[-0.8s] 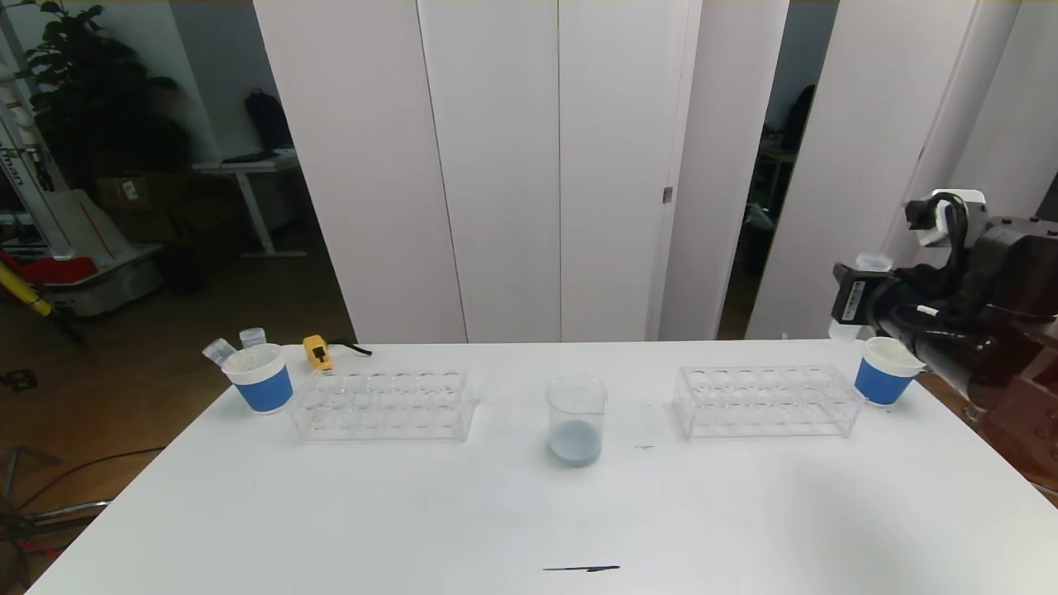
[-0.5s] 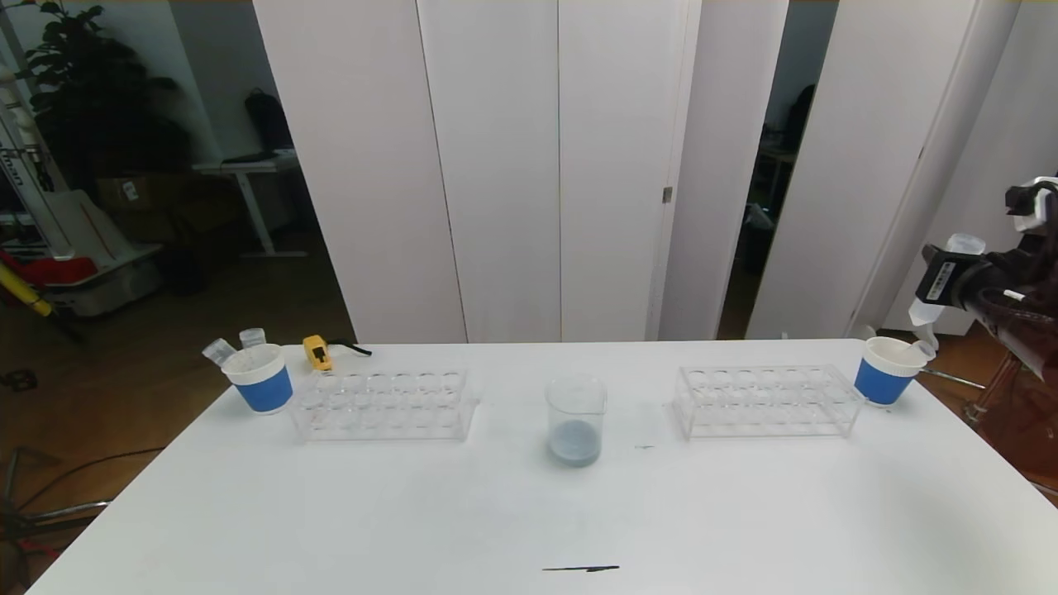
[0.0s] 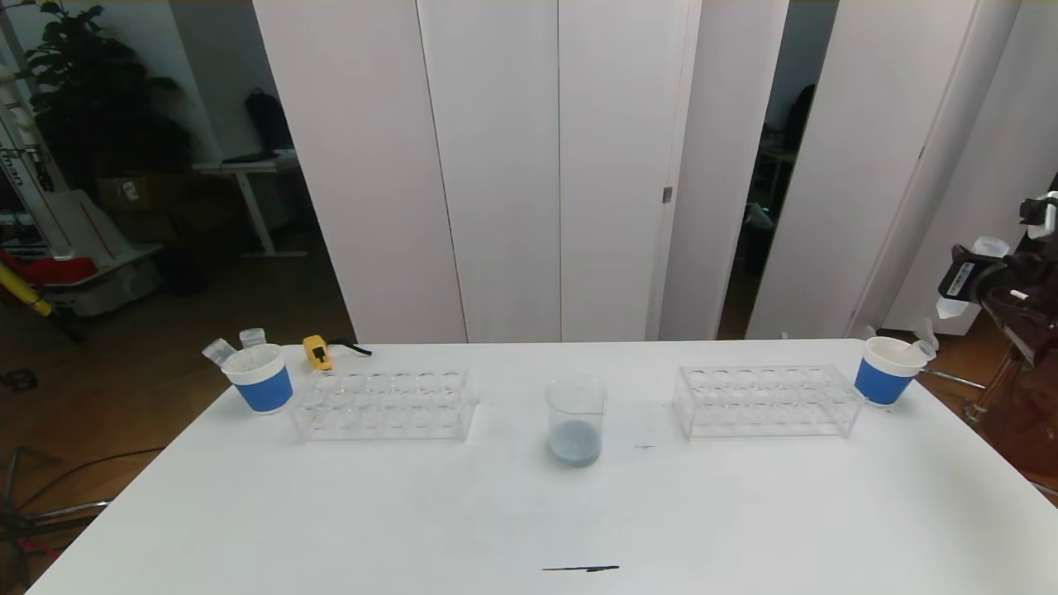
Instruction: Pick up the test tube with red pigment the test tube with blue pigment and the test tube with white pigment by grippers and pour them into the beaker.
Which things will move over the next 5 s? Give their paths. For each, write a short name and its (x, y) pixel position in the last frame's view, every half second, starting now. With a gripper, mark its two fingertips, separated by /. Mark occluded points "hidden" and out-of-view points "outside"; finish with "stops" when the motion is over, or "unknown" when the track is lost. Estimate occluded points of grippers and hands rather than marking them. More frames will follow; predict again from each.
clear plastic test tube: (970, 278) (925, 306) (898, 329) (901, 340) (909, 350) stops
black robot gripper: (955, 274)/(977, 268) (911, 302)/(931, 297) (884, 326)/(904, 321) (885, 328)/(892, 316) (890, 327)/(881, 307) (938, 290)/(915, 264) outside outside outside outside outside

